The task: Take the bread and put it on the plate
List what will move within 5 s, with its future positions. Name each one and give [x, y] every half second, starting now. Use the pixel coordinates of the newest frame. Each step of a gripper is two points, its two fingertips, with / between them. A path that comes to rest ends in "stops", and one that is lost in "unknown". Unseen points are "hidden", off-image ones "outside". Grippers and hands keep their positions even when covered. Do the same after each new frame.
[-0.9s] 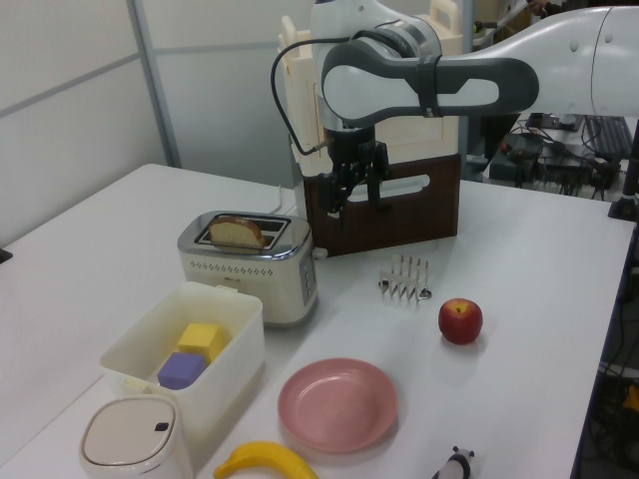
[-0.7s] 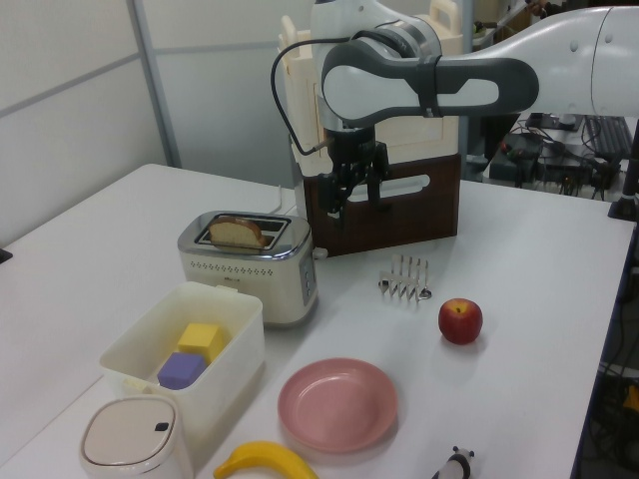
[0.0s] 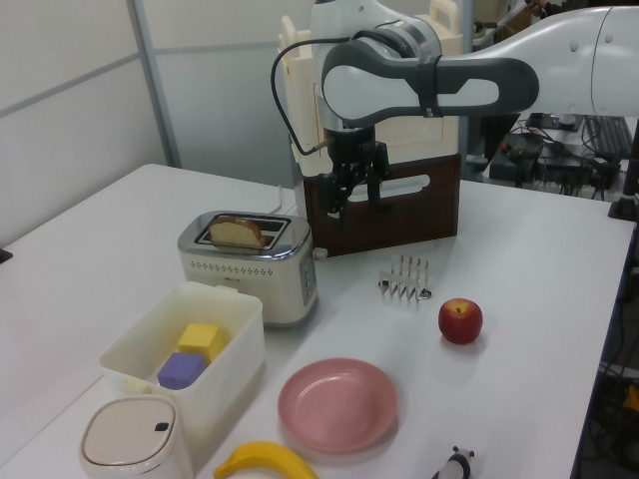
slice of bread: [240, 251] [240, 251] [240, 251] [240, 251] [240, 251] [240, 251] [238, 247] [234, 215] [245, 156] [290, 224] [328, 300]
gripper: [373, 203]/[340, 226] [373, 204]/[341, 227] [363, 202]/[332, 225] [315, 199]/[283, 219] [281, 203]/[248, 223] [259, 219]/[230, 239] [243, 227]/[234, 234] [234, 194]/[230, 197] [250, 132]/[246, 134] [291, 196]/[287, 198] [322, 270]/[318, 272]

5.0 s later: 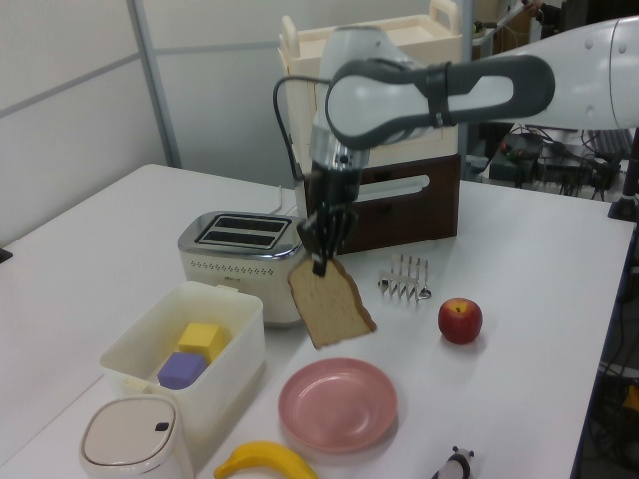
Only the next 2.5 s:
slice of bread: [329, 303] [333, 353] [333, 399] [327, 423] [326, 431] [326, 430]
yellow banana: [270, 461] [270, 461] [268, 461] [257, 464] stops
gripper: [323, 273]/[319, 275] [324, 311]/[320, 312] [322, 362]/[318, 363] [323, 354]/[295, 360] [324, 345]/[292, 351] [332, 315]/[301, 334]

